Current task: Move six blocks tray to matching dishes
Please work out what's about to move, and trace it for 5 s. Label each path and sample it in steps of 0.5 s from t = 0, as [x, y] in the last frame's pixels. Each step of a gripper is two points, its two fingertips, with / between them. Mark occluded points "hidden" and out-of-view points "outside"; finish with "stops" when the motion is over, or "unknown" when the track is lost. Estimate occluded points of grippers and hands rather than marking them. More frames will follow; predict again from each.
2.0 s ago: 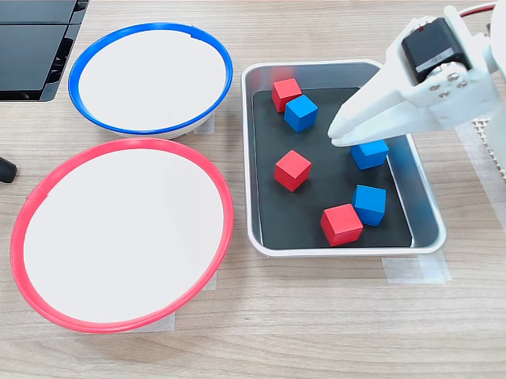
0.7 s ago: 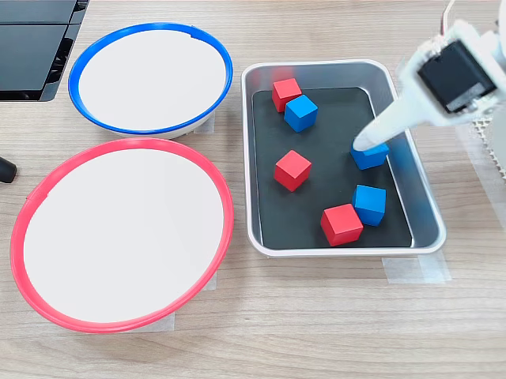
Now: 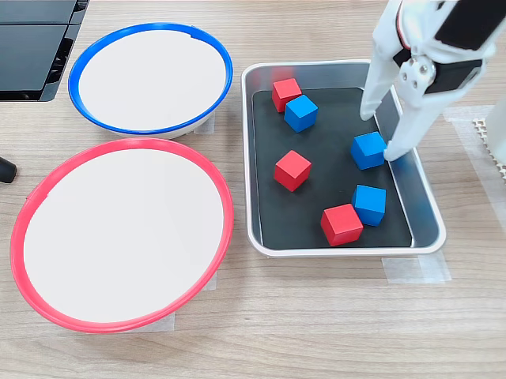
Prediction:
blue block: [369, 151] [307, 115] [241, 99] [175, 95] [134, 92] stops
blue block: [300, 113] [300, 113] [300, 113] [300, 113] [300, 112] [300, 108] [276, 103] [213, 93] [164, 84] stops
red block: [286, 95] [286, 95] [286, 95] [286, 95] [286, 95] [285, 96] [285, 96] [285, 96] [282, 97] [272, 98] [261, 99]
gripper: [365, 120]/[383, 152] [346, 137]/[350, 148] [183, 66]/[177, 75] [215, 49]/[213, 50] [331, 100]/[305, 120] [313, 100]/[290, 115] [200, 50]/[187, 49] [174, 50]/[144, 46] [300, 82]/[294, 81] [301, 99]/[273, 99] [267, 104]/[254, 105]

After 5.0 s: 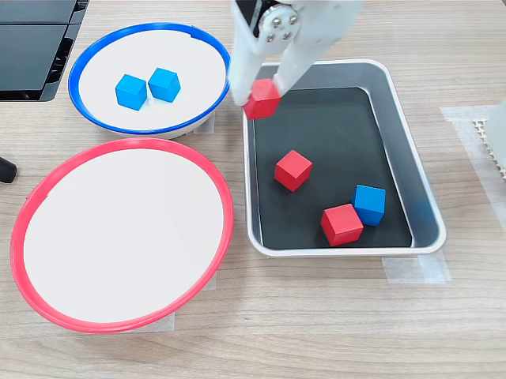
red block: [261, 99] [156, 216] [118, 239] [111, 243] [111, 243] [103, 254] [98, 261] stops
red block: [293, 171] [293, 171] [293, 171] [293, 171] [220, 154] [168, 191] [157, 220] stops
blue block: [368, 205] [368, 205] [368, 205] [368, 205] [368, 205] [368, 205] [368, 205] [368, 205] [365, 199] [245, 107] [188, 96]
gripper: [267, 104]/[254, 105] [169, 218]/[148, 229] [257, 136]/[255, 138] [311, 149]/[287, 171] [283, 157]/[273, 164] [157, 199]/[120, 210] [332, 143]/[332, 144] [372, 164]/[372, 185] [367, 187]/[368, 212] [269, 123]/[266, 132] [174, 54]/[150, 67]

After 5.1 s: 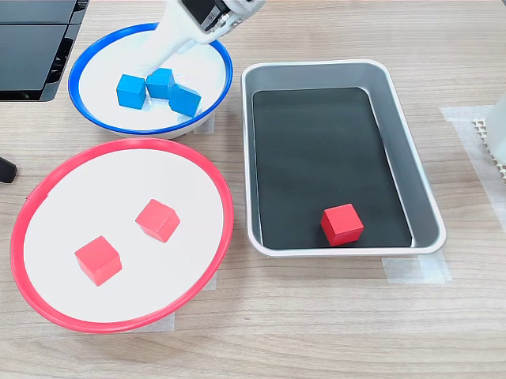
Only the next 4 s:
blue block: [184, 100] [168, 107] stops
red block: [342, 225] [342, 225] [343, 225] [321, 203] [197, 189] [138, 266] stops
gripper: [174, 56]/[141, 74] [330, 158]/[329, 158] [363, 205]/[316, 217] [360, 207]/[347, 212] [155, 155]/[141, 157] [188, 175]/[181, 179] [321, 101]/[321, 101] [349, 126]/[349, 126] [349, 126]/[349, 126]

